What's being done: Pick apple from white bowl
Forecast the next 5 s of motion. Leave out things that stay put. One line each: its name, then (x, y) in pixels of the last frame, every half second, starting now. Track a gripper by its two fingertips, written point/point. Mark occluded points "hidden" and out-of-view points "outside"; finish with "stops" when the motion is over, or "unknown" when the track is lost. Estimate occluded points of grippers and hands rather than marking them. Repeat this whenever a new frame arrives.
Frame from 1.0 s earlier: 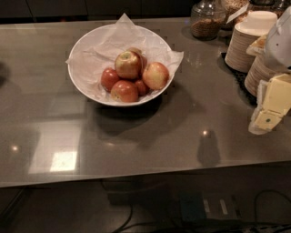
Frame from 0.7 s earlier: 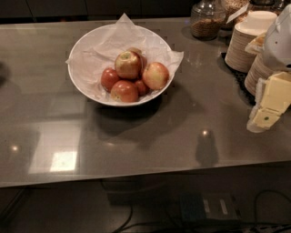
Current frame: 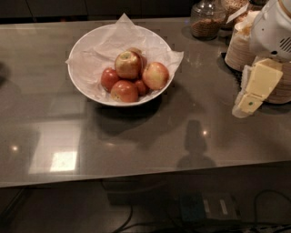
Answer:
robot gripper with cream fingers: (236, 114)/(236, 32) (227, 111)/(228, 33) (197, 101)/(202, 38) (182, 90)/(188, 33) (168, 81)/(174, 34) (159, 74)/(164, 36) (155, 75)/(160, 40) (153, 80)/(159, 43) (153, 86)/(159, 51) (152, 90)/(157, 57) (149, 92)/(154, 61)

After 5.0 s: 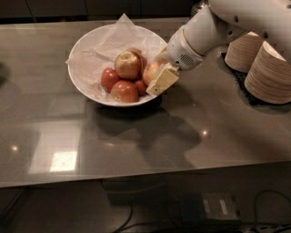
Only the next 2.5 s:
red-yellow apple: (156, 75) (155, 76) (154, 76) (152, 73) (149, 66) (147, 59)
robot gripper with cream fingers: (149, 92)/(154, 61) (149, 90)/(152, 65) (148, 89)/(152, 65) (147, 85)/(150, 62) (145, 76)/(148, 55) (143, 68)/(145, 47)

